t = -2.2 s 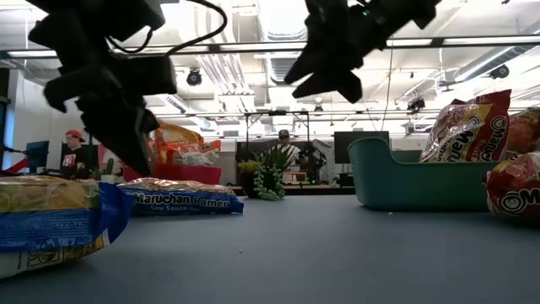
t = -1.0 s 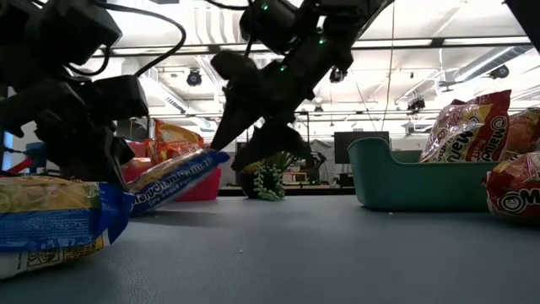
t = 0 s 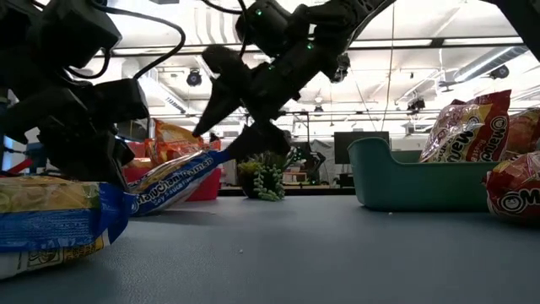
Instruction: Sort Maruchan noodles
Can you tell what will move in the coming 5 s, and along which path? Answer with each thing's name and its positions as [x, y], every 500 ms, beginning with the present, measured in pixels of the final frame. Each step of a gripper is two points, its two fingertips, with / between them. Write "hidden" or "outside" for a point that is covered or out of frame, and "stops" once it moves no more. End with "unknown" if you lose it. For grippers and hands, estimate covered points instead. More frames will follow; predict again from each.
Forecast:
blue soy sauce ramen packet: [173, 182] [174, 182] [179, 183] [181, 183] [183, 173] [184, 161] [186, 149] [235, 163] [196, 196] stops
robot's left gripper: [125, 206]/[125, 206] [128, 205]/[128, 205] [135, 202]/[135, 202] [137, 201]/[137, 201] [144, 179]/[141, 177] [183, 79]/[180, 78] [186, 27]/[188, 28] [180, 52]/[182, 53] [178, 81]/[177, 80] [175, 133]/[172, 131] [166, 196]/[164, 196]
robot's right gripper: [196, 137]/[218, 160] [184, 147]/[206, 170] [176, 156]/[197, 178] [181, 162]/[194, 176] [184, 155]/[193, 166] [185, 149]/[194, 160] [194, 120]/[199, 128] [247, 89]/[248, 90] [245, 107]/[250, 113] [240, 124]/[255, 140] [230, 134]/[253, 157]

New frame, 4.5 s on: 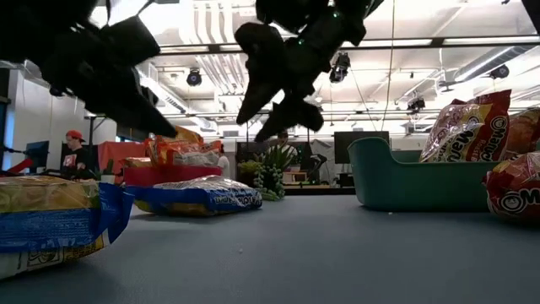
blue soy sauce ramen packet: [196, 196] [196, 196] [196, 195] [197, 195] [192, 194] [187, 178] [189, 178] [189, 171] [212, 152] [283, 120] [364, 113]
robot's left gripper: [175, 133]/[172, 131] [166, 196]/[164, 196] [146, 213]/[143, 214] [143, 216]/[140, 217] [141, 217]/[139, 218] [143, 216]/[140, 216] [146, 213]/[143, 214] [147, 199]/[145, 199] [150, 134]/[147, 132] [175, 28]/[172, 24] [179, 29]/[178, 27]
robot's right gripper: [240, 124]/[255, 140] [230, 134]/[253, 157] [230, 149]/[255, 170] [228, 182]/[254, 199] [211, 180]/[237, 200] [175, 157]/[196, 183] [178, 174]/[196, 196] [183, 176]/[192, 187] [197, 142]/[204, 151] [285, 108]/[291, 110] [367, 113]/[372, 109]

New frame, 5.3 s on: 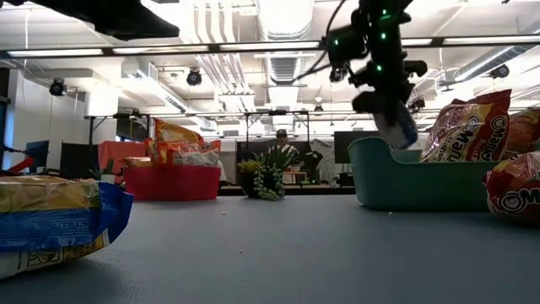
blue soy sauce ramen packet: [395, 123] [410, 144] hidden hidden hidden hidden hidden hidden hidden hidden hidden
robot's left gripper: [178, 32]/[177, 31] [178, 36]/[176, 34] [177, 36]/[176, 34] [178, 36]/[176, 34] [177, 36]/[176, 35] [177, 37]/[175, 36] [177, 38]/[175, 37] [177, 38]/[175, 37] [177, 38]/[175, 36] [179, 33]/[177, 30] [182, 21]/[181, 17]
robot's right gripper: [392, 123]/[397, 119] [416, 142]/[420, 137] [415, 155]/[420, 148] [405, 153]/[413, 146] [394, 151]/[403, 145] [394, 146]/[395, 146] [388, 161]/[388, 161] [390, 171]/[390, 171] [379, 139]/[379, 139] [362, 82]/[362, 82] [379, 21]/[379, 22]

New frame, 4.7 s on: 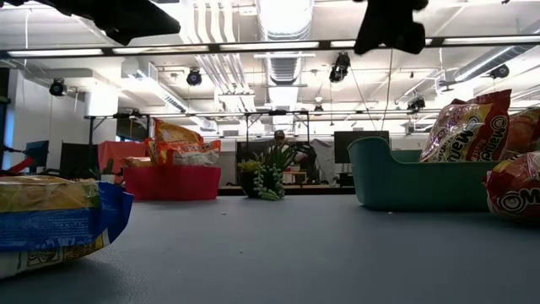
red and yellow ramen packet: [530, 187] [527, 188] [523, 189] [510, 190] [478, 192] [440, 191] [402, 191] [386, 191] stops
robot's left gripper: [180, 28]/[179, 25] [185, 13]/[184, 8] outside outside outside outside [234, 7]/[230, 3] [279, 61]/[276, 58] [317, 96]/[315, 97] [327, 142]/[327, 145] [319, 155]/[319, 160]
robot's right gripper: [357, 55]/[357, 55] [459, 4]/[459, 4] outside [492, 130]/[492, 130] outside outside [480, 141]/[480, 141] outside outside outside [466, 150]/[518, 202]

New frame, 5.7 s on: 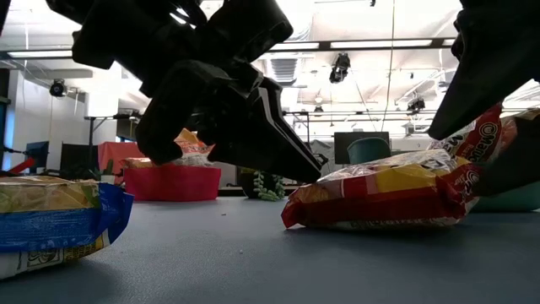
red and yellow ramen packet: [385, 191] [379, 190] [374, 190] [371, 190] [372, 190] [372, 189] [370, 188] [367, 185] [366, 143] [366, 90] [366, 38]
robot's left gripper: [316, 167]/[315, 172] [315, 173]/[314, 177] [312, 179]/[310, 184] [301, 194]/[301, 198] [302, 194]/[301, 198] [303, 194]/[302, 198] [302, 194]/[301, 198] [300, 193]/[299, 197] [275, 172]/[273, 175] [267, 177]/[264, 180] [245, 168]/[242, 171]
robot's right gripper: [438, 141]/[482, 193] [437, 157]/[481, 204] [415, 148]/[453, 202] [402, 157]/[441, 206] [372, 151]/[409, 196] [377, 160]/[402, 191] [383, 168]/[395, 182] [381, 162]/[386, 169] [379, 150]/[385, 158] [379, 136]/[381, 139] [378, 11]/[379, 14]

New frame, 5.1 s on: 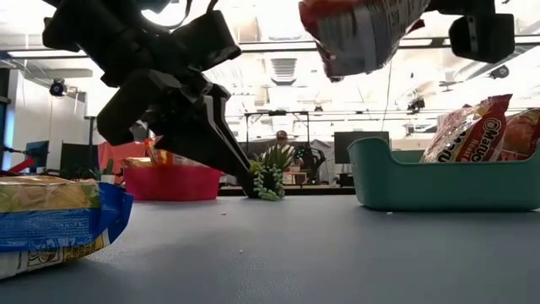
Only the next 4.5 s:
red and yellow ramen packet: [366, 27] [388, 59] [410, 91] [420, 115] [413, 126] [405, 136] [393, 143] [381, 150] [375, 152] [375, 152]
red Maruchan ramen packet: [466, 143] [464, 147] [462, 152] stops
robot's left gripper: [246, 166]/[243, 169] [246, 165]/[244, 169] [248, 164]/[245, 167] [248, 164]/[246, 168] [248, 165]/[246, 169] [248, 166]/[245, 169] [247, 166]/[245, 170] [248, 166]/[246, 169] [250, 161]/[248, 164] [218, 112]/[211, 112]
robot's right gripper: [384, 11]/[385, 14] [445, 66]/[447, 66] [440, 92]/[441, 92] [411, 95]/[412, 96] [405, 128]/[407, 128] [402, 115]/[413, 116] [397, 102]/[401, 103] [382, 143]/[382, 143] [371, 104]/[371, 104] [368, 53]/[368, 53]

